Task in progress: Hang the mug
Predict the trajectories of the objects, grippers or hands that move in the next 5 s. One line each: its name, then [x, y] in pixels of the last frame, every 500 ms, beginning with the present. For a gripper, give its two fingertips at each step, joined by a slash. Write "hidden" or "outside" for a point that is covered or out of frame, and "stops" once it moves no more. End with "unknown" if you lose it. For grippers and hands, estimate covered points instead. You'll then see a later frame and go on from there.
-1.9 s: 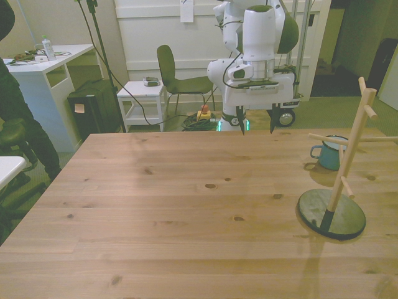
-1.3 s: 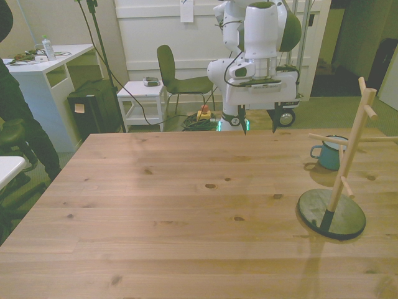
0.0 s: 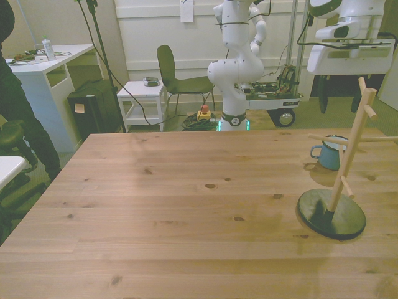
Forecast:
blue enamel mug: [332, 153] [332, 153] [332, 153] [332, 153] [332, 153] [332, 153] [333, 153] [336, 153] [337, 154] [340, 153] [344, 153]
robot gripper: [323, 113]/[353, 112] [345, 119]/[371, 118] [344, 127]/[368, 126] [344, 136]/[365, 133] [344, 143]/[363, 140] [345, 144]/[364, 143] [346, 144]/[366, 147] [348, 147]/[365, 150] [351, 148]/[363, 151] [353, 148]/[362, 150] [355, 147]/[361, 149]

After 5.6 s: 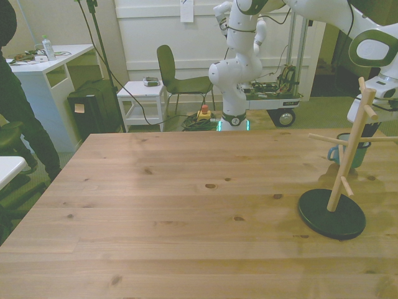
blue enamel mug: [349, 151] [345, 144] [341, 136] [336, 121] [333, 99] [332, 77] [334, 66] [350, 61] [365, 58] [369, 61] [375, 68]
robot gripper: [357, 146]/[360, 147] [354, 140]/[356, 141] [350, 133]/[353, 135] [347, 116]/[349, 118] [345, 90]/[348, 91] [346, 64]/[350, 64] [350, 50]/[354, 50] [366, 44]/[370, 44] [381, 41]/[385, 41] [385, 47]/[390, 48] [391, 54]/[395, 56]

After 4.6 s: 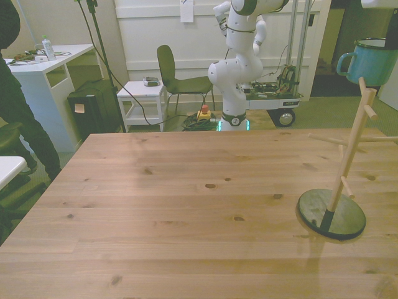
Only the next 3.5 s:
blue enamel mug: [370, 62] [376, 69] [378, 74] [379, 78] [378, 81] [378, 84] [367, 98] [351, 114]
robot gripper: [386, 48]/[391, 49] [392, 56]/[396, 57] [394, 61]/[397, 62] [395, 65]/[397, 66] [395, 69]/[397, 70] [395, 72]/[397, 73] [386, 76]/[394, 81] [373, 79]/[389, 88]

